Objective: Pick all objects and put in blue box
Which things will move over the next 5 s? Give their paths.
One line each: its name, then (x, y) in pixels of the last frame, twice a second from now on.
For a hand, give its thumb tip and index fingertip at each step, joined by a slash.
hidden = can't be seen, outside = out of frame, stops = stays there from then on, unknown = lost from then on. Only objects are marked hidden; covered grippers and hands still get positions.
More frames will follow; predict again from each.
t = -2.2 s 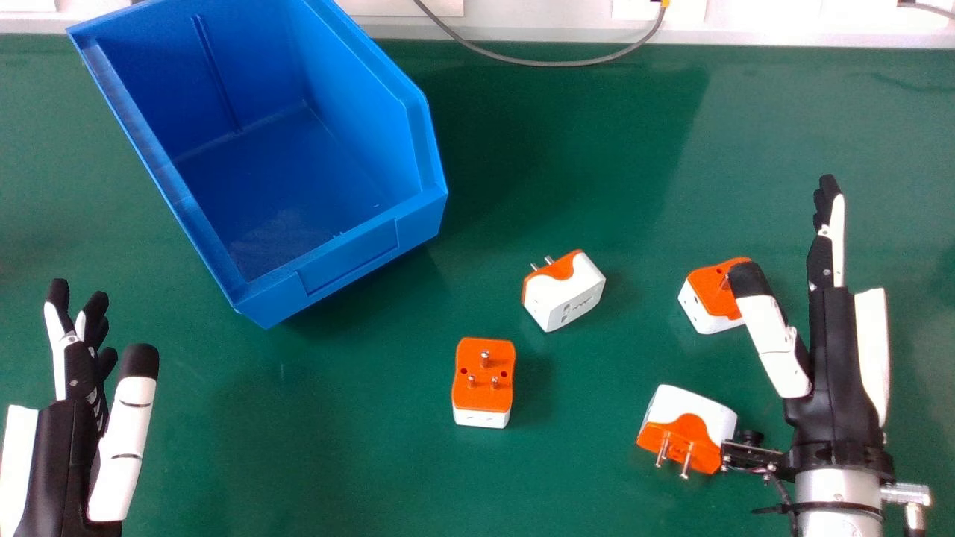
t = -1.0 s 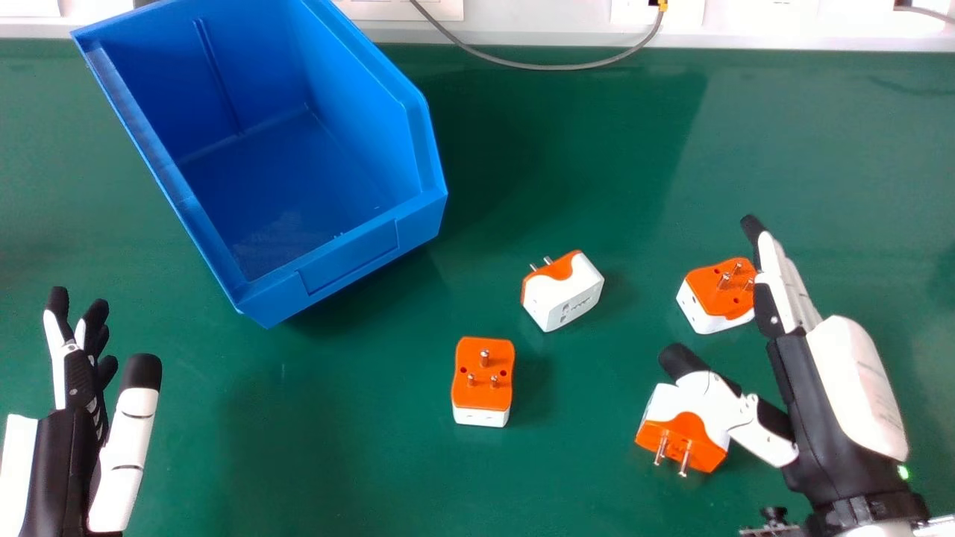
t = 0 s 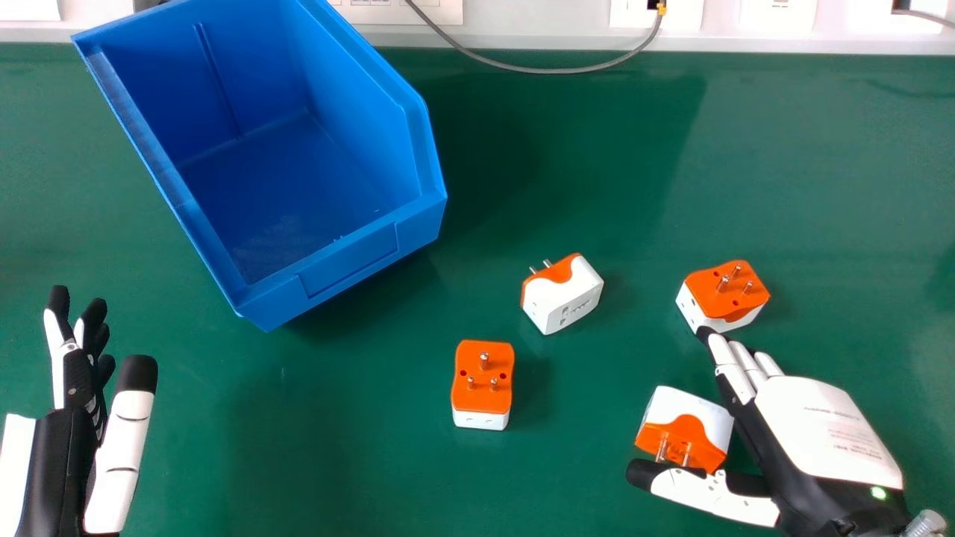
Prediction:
orange and white plug adapter: (686, 430) (686, 430) (686, 430) (686, 430) (685, 429) (683, 428) (680, 427) (680, 420) (682, 410) (685, 414) (688, 428)
right robot hand: (634, 471)/(703, 331) (642, 498)/(704, 333) (647, 508)/(695, 335) (652, 513)/(689, 336) (655, 511)/(683, 339) (654, 503)/(676, 349) (654, 494)/(669, 359) (646, 472)/(665, 356) (634, 440)/(663, 344) (631, 436)/(660, 356) (639, 458)/(658, 384)

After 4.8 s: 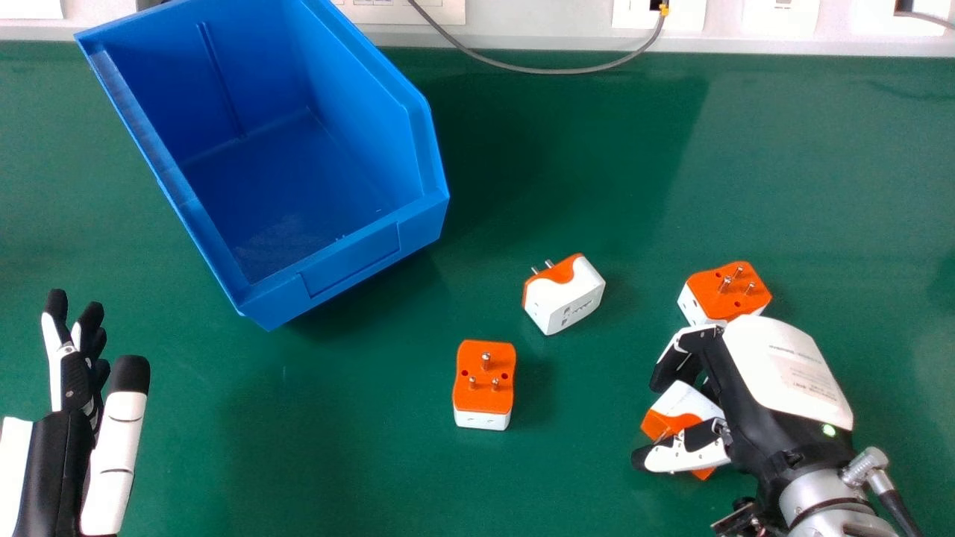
orange and white plug adapter: (688, 428) (689, 428) (684, 415) (664, 389) (571, 305) (413, 192) (307, 123) (300, 80) (295, 89) (279, 169) (251, 160)
left robot hand: (131, 364)/(57, 295) (131, 367)/(57, 298) (129, 369)/(54, 298) (127, 368)/(52, 294) (131, 358)/(53, 284) (135, 360)/(57, 287) (135, 361)/(59, 286) (136, 363)/(60, 288) (143, 367)/(67, 291) (150, 362)/(73, 289) (155, 356)/(76, 286)
right robot hand: (639, 458)/(657, 383) (640, 458)/(660, 385) (632, 445)/(653, 364) (610, 421)/(633, 333) (516, 348)/(538, 250) (366, 243)/(369, 136) (263, 174)/(258, 69) (257, 129)/(248, 31) (238, 113)/(238, 4) (176, 112)/(215, 0) (170, 132)/(216, 0)

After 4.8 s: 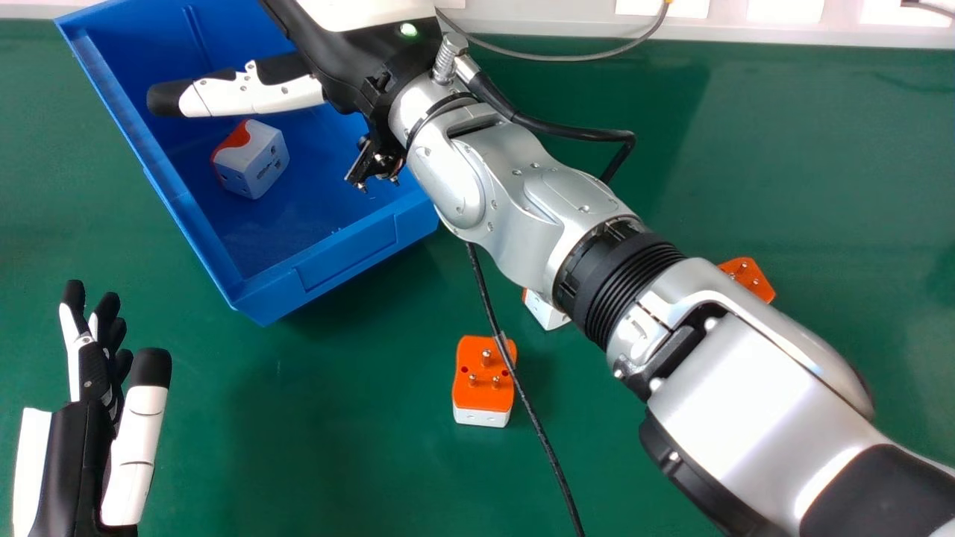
orange and white plug adapter: (563, 292) (563, 292) (563, 290) (563, 289) (563, 282) (566, 276) stops
left robot hand: (154, 358)/(76, 285) (158, 354)/(76, 286) (154, 358)/(70, 290) (151, 362)/(64, 294) (149, 361)/(60, 290) stops
right robot hand: (155, 100)/(201, 0) (191, 180)/(239, 0) (294, 276)/(330, 106) (396, 372)/(420, 213) (433, 405)/(452, 255) (429, 413)/(446, 260) (434, 431)/(447, 269) (439, 441)/(450, 278) (445, 459)/(453, 301) (447, 466)/(456, 313) (445, 442)/(454, 315)

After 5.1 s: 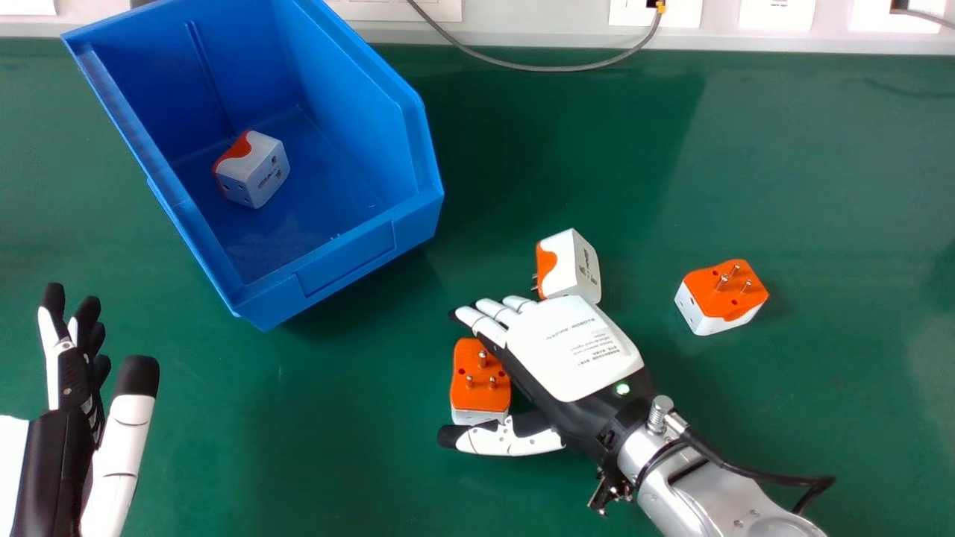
orange and white plug adapter: (483, 383) (483, 383) (482, 378) (482, 380) (492, 377) (463, 349) (358, 257) (286, 130) (298, 104) (311, 122) (309, 145)
left robot hand: (140, 364)/(54, 289) (138, 370)/(54, 292) (136, 369)/(50, 291) (136, 367)/(48, 290) (136, 365)/(47, 287) (137, 357)/(46, 279) (139, 351)/(45, 277) (142, 352)/(49, 276) (143, 353)/(50, 278) (159, 353)/(57, 279) (173, 351)/(63, 276)
right robot hand: (445, 436)/(454, 315) (453, 434)/(450, 321) (460, 429)/(429, 331) (460, 432)/(429, 347) (469, 436)/(449, 359) (436, 418)/(418, 333) (330, 331)/(304, 240) (258, 206)/(225, 98) (279, 171)/(255, 79) (300, 187)/(272, 101) (301, 210)/(263, 122)

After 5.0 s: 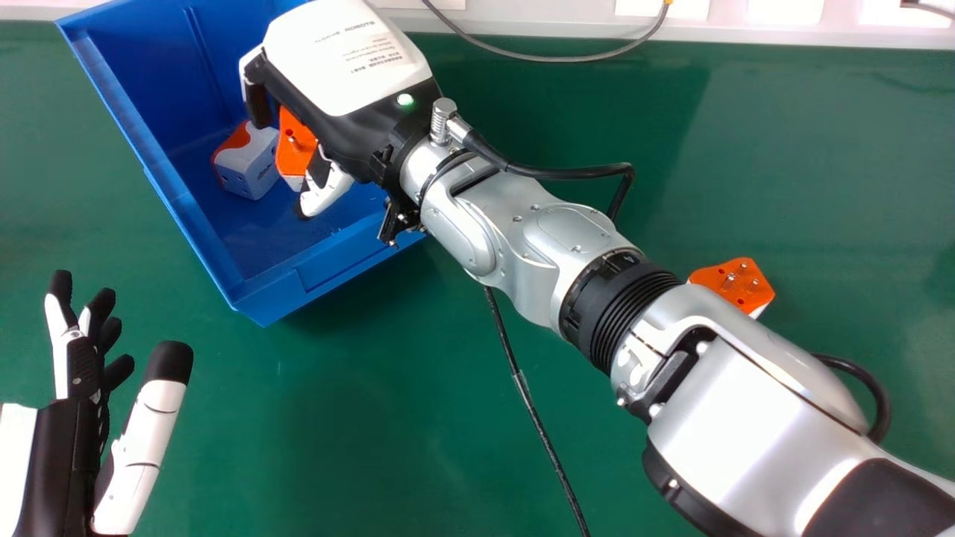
orange and white plug adapter: (251, 161) (251, 161) (251, 161) (228, 154) stops
orange and white plug adapter: (309, 145) (284, 136) (298, 158) (306, 151) (307, 149) hidden (310, 151) stops
left robot hand: (173, 351)/(63, 276) (176, 348)/(70, 274) (178, 345)/(72, 272) (180, 341)/(75, 266) (181, 337)/(76, 262) (175, 332)/(76, 261) (164, 336)/(68, 266) (156, 341)/(61, 272) stops
right robot hand: (301, 210)/(263, 122) (276, 203)/(243, 121) (293, 222)/(252, 139) (284, 216)/(202, 27) (272, 212)/(182, 1) (246, 262)/(190, 25) (370, 314)/(370, 72) (507, 323)/(535, 125) (543, 316)/(550, 149) (551, 318)/(537, 173) (556, 316)/(534, 186)

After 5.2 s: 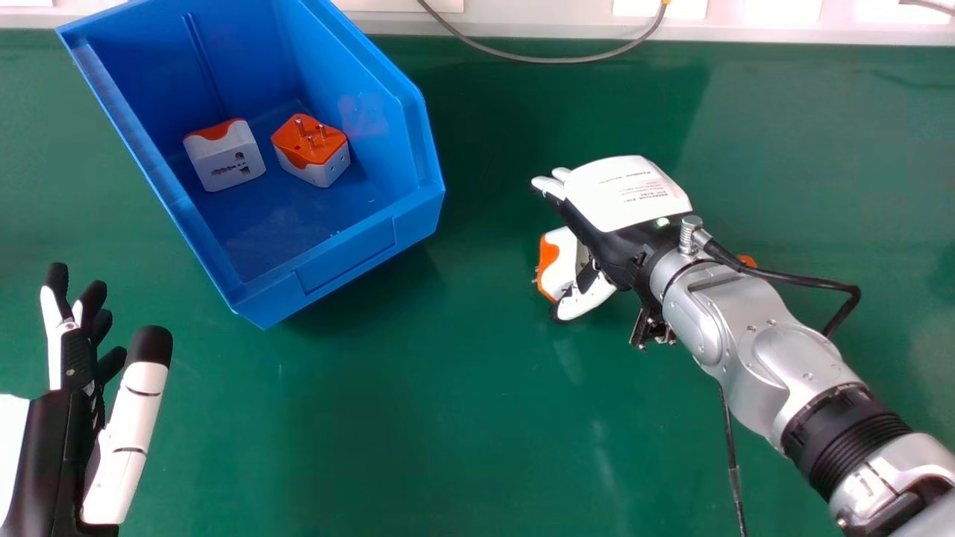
orange and white plug adapter: (569, 265) (566, 262) (565, 258) (561, 261) (538, 260) (515, 259) (439, 212) (328, 134) (285, 121) (288, 152) (291, 182)
left robot hand: (152, 336)/(58, 268) (148, 331)/(52, 264) (144, 330)/(45, 264) (143, 332)/(42, 265) (142, 330)/(40, 263) (142, 329)/(37, 260) (145, 327)/(41, 259) (151, 326)/(50, 257) (157, 326)/(57, 257) (162, 328)/(63, 258) (167, 330)/(69, 260)
right robot hand: (558, 313)/(536, 188) (554, 310)/(531, 186) (549, 302)/(531, 197) (538, 304)/(523, 227) (510, 307)/(496, 223) (483, 310)/(469, 219) (401, 272)/(378, 168) (284, 207)/(246, 84) (227, 171)/(186, 39) (210, 156)/(175, 19) (193, 140)/(164, 0)

